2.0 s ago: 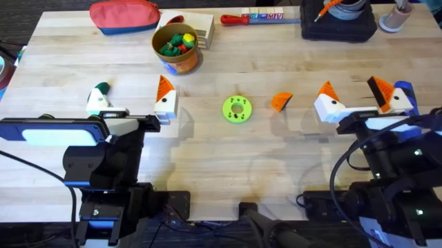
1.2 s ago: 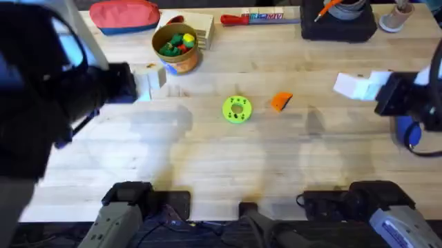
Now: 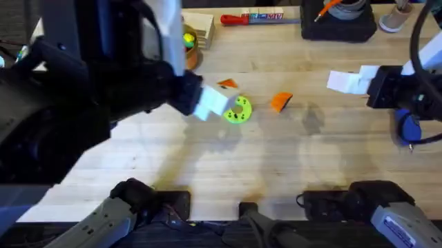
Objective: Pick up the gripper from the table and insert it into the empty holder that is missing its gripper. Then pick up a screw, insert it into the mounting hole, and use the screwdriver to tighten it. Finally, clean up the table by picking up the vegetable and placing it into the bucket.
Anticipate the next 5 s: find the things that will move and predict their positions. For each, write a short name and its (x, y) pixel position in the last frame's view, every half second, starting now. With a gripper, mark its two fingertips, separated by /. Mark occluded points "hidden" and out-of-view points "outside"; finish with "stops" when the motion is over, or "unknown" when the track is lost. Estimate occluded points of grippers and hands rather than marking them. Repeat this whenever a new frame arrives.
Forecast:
orange gripper finger: (281, 101) (281, 101) (281, 101) (281, 101) (281, 101) (281, 101) (281, 101) (281, 101) (289, 93) (281, 84) (243, 104)
left gripper: (214, 83)/(231, 79) (203, 82)/(238, 95) (192, 80)/(246, 111) (188, 84)/(248, 121) (190, 91)/(246, 127) (191, 96)/(245, 130) (191, 96)/(245, 130) (191, 96)/(245, 130) (191, 96)/(245, 130) (192, 97)/(247, 131) (198, 100)/(250, 135)
right gripper: (337, 85)/(343, 77) (337, 85)/(343, 77) (337, 85)/(343, 77) (337, 85)/(343, 77) (337, 85)/(343, 77) (329, 83)/(336, 74) (282, 108)/(288, 96) (282, 103)/(285, 99) (295, 92)/(296, 87) (290, 83)/(291, 79) (255, 103)/(255, 97)

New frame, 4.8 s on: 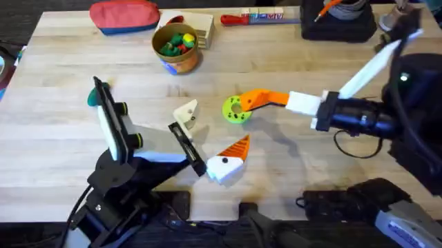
orange gripper finger: (256, 99) (225, 112) (215, 119) (209, 117) (204, 114) (199, 112) (200, 112) (200, 112) (201, 112) (198, 111) (196, 110)
left gripper: (197, 100)/(249, 134) (199, 101)/(250, 136) (199, 101)/(249, 138) (204, 101)/(249, 136) (210, 102)/(248, 134) (215, 102)/(247, 132) (217, 103)/(247, 132) (218, 104)/(248, 132) (219, 104)/(248, 132) (217, 103)/(246, 129) (215, 102)/(244, 126)
right gripper: (267, 99)/(267, 94) (237, 110)/(238, 103) (227, 114)/(228, 107) (221, 113)/(221, 105) (215, 111)/(215, 102) (209, 109)/(208, 100) (213, 108)/(208, 96) (216, 107)/(207, 92) (221, 107)/(209, 90) (225, 110)/(217, 97) (230, 114)/(225, 105)

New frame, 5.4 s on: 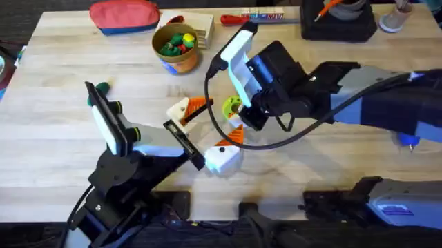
left gripper: (213, 101)/(243, 124) (213, 101)/(243, 124) (213, 101)/(243, 125) (215, 101)/(244, 126) (222, 106)/(250, 138) (222, 108)/(251, 142) stops
right gripper: (233, 116)/(231, 110) (234, 116)/(233, 113) (233, 108)/(231, 105) (224, 83)/(222, 79) (203, 103)/(201, 100) (193, 107)/(191, 104) (193, 105)/(191, 103) (191, 107)/(189, 104) (185, 111)/(183, 108) (181, 115)/(179, 111) (185, 115)/(183, 111)

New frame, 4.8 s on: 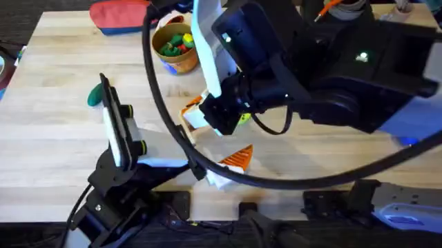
orange gripper finger: hidden (202, 114) hidden (203, 114) (214, 125) (219, 130) stops
small black screw: hidden hidden (195, 114) (195, 114) (202, 126) (204, 131) stops
left gripper: (223, 110)/(253, 145) (223, 110)/(253, 145) (223, 110)/(253, 145) (223, 110)/(253, 145) (234, 120)/(243, 131) (238, 124)/(240, 126) stops
right gripper: (184, 114)/(182, 111) (187, 115)/(185, 111) (185, 120)/(194, 100) (195, 101)/(229, 65) (289, 111)/(329, 82) (347, 103)/(377, 84) (382, 83)/(391, 74) (386, 95)/(405, 85) (379, 103)/(409, 95) (385, 101)/(408, 97) (399, 92)/(416, 93)

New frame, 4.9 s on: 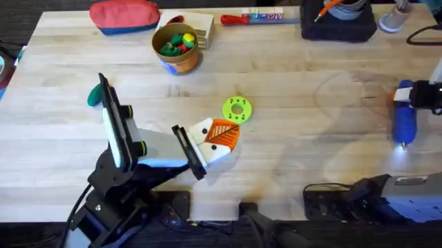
blue electric screwdriver: (405, 113) (416, 92) (406, 54) (325, 32) (239, 41) (203, 56) (198, 60) (194, 62) (219, 34) hidden hidden
right gripper: (394, 99)/(412, 97) (418, 68)/(434, 76) (425, 30)/(424, 27) (341, 6)/(345, 1) (226, 7)/(243, 4) (181, 38)/(200, 20) (176, 41)/(195, 25) (171, 45)/(190, 29) (198, 11)/(216, 6) (232, 41)/(243, 32) (266, 88)/(269, 73)

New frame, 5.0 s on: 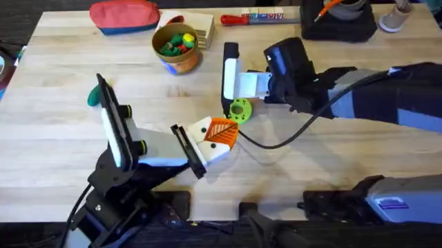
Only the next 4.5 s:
orange gripper finger: (218, 128) (208, 113) (173, 106) hidden hidden hidden hidden hidden hidden hidden
small black screw: (203, 130) (194, 114) (160, 108) hidden hidden hidden hidden hidden hidden hidden
green toy cucumber: (99, 94) (99, 94) (99, 94) hidden (99, 94) (94, 85) (87, 71) (82, 62) hidden hidden
left gripper: (237, 123)/(238, 125) (227, 107)/(249, 138) (189, 97)/(222, 114) (177, 86)/(184, 97) (142, 79)/(137, 97) (114, 72)/(109, 90) (98, 65)/(96, 77) (104, 57)/(104, 66) (146, 48)/(145, 60) (187, 39)/(185, 54)
right gripper: (266, 88)/(269, 73) (259, 92)/(273, 54) (285, 84)/(298, 64) (299, 68)/(311, 53) (301, 67)/(314, 52) (301, 66)/(315, 52) (302, 64)/(315, 50) stops

